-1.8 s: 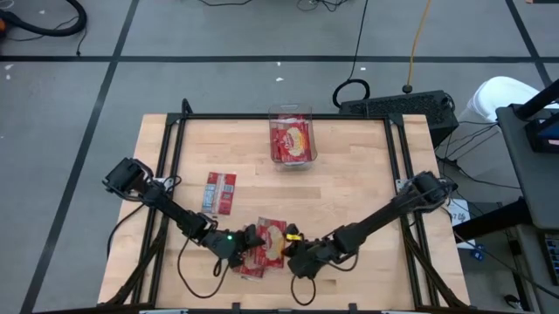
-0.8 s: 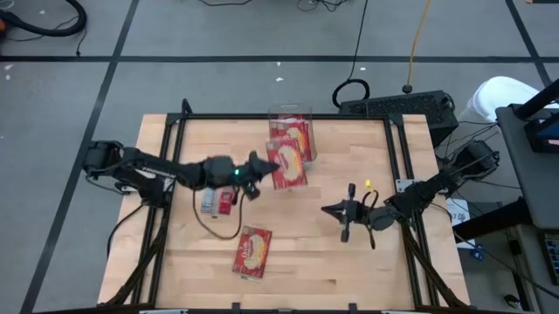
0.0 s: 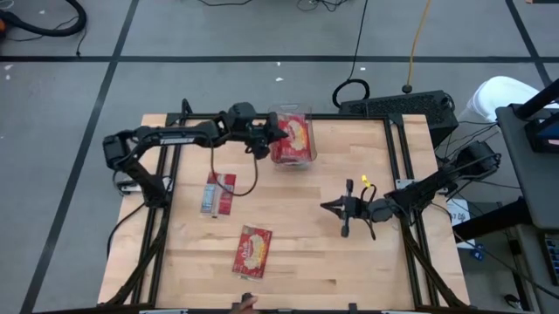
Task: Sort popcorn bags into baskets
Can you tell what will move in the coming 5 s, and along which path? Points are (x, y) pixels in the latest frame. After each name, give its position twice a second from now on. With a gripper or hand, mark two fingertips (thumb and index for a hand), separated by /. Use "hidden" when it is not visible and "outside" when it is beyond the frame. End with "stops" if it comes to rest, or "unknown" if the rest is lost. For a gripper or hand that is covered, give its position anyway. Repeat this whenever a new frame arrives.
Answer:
human hand on the left: (241, 307)/(257, 297) (240, 304)/(257, 299) (235, 306)/(249, 301) (230, 308)/(242, 302) outside outside outside outside outside outside outside
robot's left gripper: (287, 137)/(286, 138) (286, 140)/(285, 141) (286, 138)/(282, 141) (286, 128)/(280, 137) (281, 128)/(275, 138) (259, 133)/(264, 145) (257, 157)/(265, 166) (261, 161)/(269, 170) (262, 161)/(269, 171) (262, 162)/(269, 171) (251, 167)/(259, 175)
robot's right gripper: (320, 205)/(320, 205) (320, 206)/(320, 206) (320, 206)/(320, 206) (320, 207)/(321, 207) (321, 207)/(321, 207) (316, 175)/(316, 175) (315, 144)/(315, 144) (314, 134)/(314, 134) (312, 127)/(312, 127) (308, 125)/(308, 125) (307, 135)/(307, 135)

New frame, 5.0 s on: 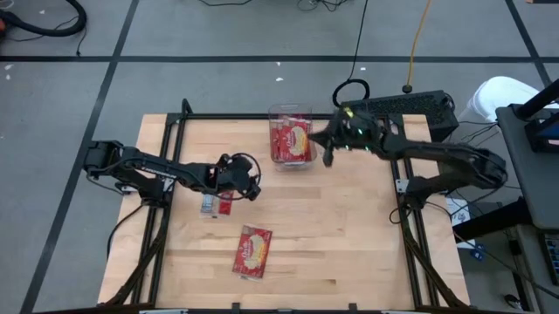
red popcorn bag: (252, 252) (252, 252) (252, 252) (253, 252) (254, 252) (257, 251) (260, 250) (262, 249) (261, 249) (259, 243) (256, 234)
robot's left gripper: (251, 167)/(259, 175) (238, 182)/(247, 190) (243, 214)/(248, 225) (239, 223)/(244, 236) (243, 234)/(248, 246) (244, 231)/(249, 242) (248, 228)/(253, 239) (249, 228)/(255, 239) (252, 228)/(259, 237) (257, 230)/(263, 240) (244, 217)/(250, 227)
robot's right gripper: (307, 135)/(307, 135) (311, 191)/(311, 191) (300, 227)/(300, 227) (278, 243)/(277, 239) (276, 245)/(272, 238) (278, 248)/(273, 244) (276, 248)/(271, 245) (278, 251)/(275, 250) (284, 245)/(279, 244) (277, 244)/(277, 243) (270, 231)/(270, 231)

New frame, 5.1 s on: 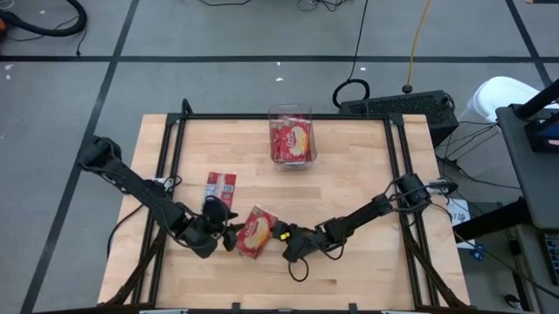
robot's left gripper: (240, 215)/(246, 224) (243, 217)/(248, 226) (241, 220)/(245, 228) (243, 227)/(245, 239) (241, 229)/(244, 240) (241, 229)/(244, 240) (244, 228)/(246, 239) (241, 209)/(245, 221) (239, 209)/(240, 219) (245, 209)/(248, 222) (260, 229)/(259, 235)
robot's right gripper: (270, 229)/(270, 229) (268, 226)/(268, 226) (279, 217)/(279, 217) (284, 233)/(284, 227) (283, 238)/(284, 227) (278, 232)/(279, 222) (277, 221)/(277, 221) (273, 212)/(273, 212) (270, 214)/(270, 214) (269, 213)/(269, 213) (272, 206)/(272, 206)

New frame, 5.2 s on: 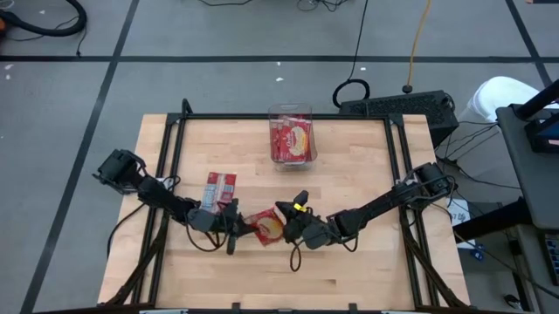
red popcorn bag: (266, 227) (273, 201) (283, 159) (289, 138) stops
robot's left gripper: (260, 228)/(260, 229) (265, 206)/(265, 207) (276, 164)/(276, 165) (280, 132)/(280, 133) (284, 135)/(284, 135) (283, 135)/(283, 136) (281, 134)/(282, 137) (276, 127)/(280, 133) (270, 129)/(273, 135) (256, 146)/(260, 152) (257, 161)/(260, 166)
robot's right gripper: (276, 201)/(276, 201) (302, 195)/(305, 191) (324, 196)/(326, 191) (326, 200)/(327, 195) (325, 202)/(325, 202) (325, 202)/(325, 202) (325, 202)/(325, 202) (325, 202)/(325, 202) (324, 187)/(324, 187) (299, 146)/(299, 146) (270, 135)/(270, 135)

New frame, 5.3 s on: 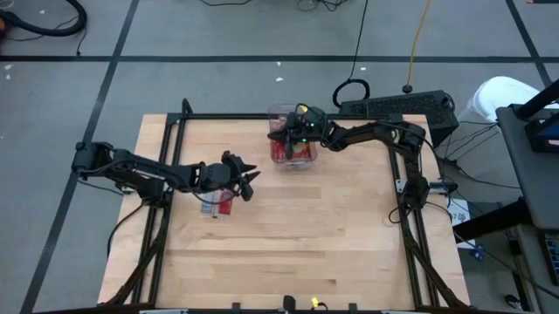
red and blue popcorn bag: (218, 194) (218, 194) (218, 194) (218, 194) (218, 194) (224, 195) (230, 199) (232, 200) (237, 201) stops
robot's left gripper: (257, 167)/(260, 172) (257, 172)/(261, 177) (248, 173)/(252, 178) (230, 188)/(238, 192) (219, 198)/(224, 201) (224, 202)/(229, 205) (232, 206)/(235, 210) (217, 190)/(222, 194) (229, 191)/(233, 195) (241, 188)/(245, 193) (227, 186)/(229, 191)
robot's right gripper: (267, 136)/(267, 136) (263, 141)/(263, 141) (271, 152)/(271, 152) (300, 187)/(300, 187) (304, 208)/(304, 208) (272, 218)/(272, 218) (267, 214)/(267, 209) stops

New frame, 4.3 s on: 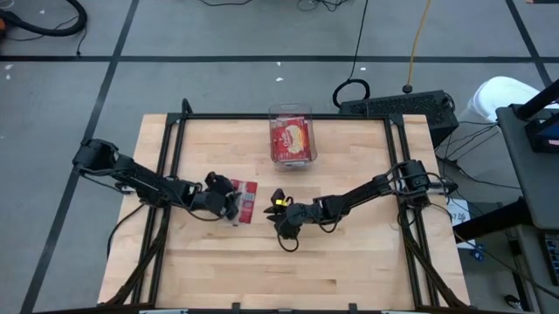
red and blue popcorn bag: (240, 202) (240, 202) (247, 205) (255, 209) (255, 211) (255, 207) (255, 197) (252, 190) (254, 190) (259, 186) (264, 159)
robot's left gripper: (238, 189)/(242, 194) (232, 187)/(235, 193) (234, 189)/(235, 195) (246, 194)/(247, 200) (248, 196)/(250, 201) (249, 195)/(251, 201) (243, 197)/(245, 204) (242, 195)/(248, 212) (248, 192)/(248, 193) (250, 193)/(251, 193) (252, 167)/(253, 168)
robot's right gripper: (267, 217)/(264, 211) (266, 219)/(263, 211) (265, 215)/(262, 209) (272, 218)/(268, 212) (271, 217)/(267, 212) (266, 214)/(266, 214) (266, 203)/(266, 203) (261, 193)/(261, 193) (261, 189)/(261, 189) (282, 180)/(283, 177) (311, 177)/(312, 175)

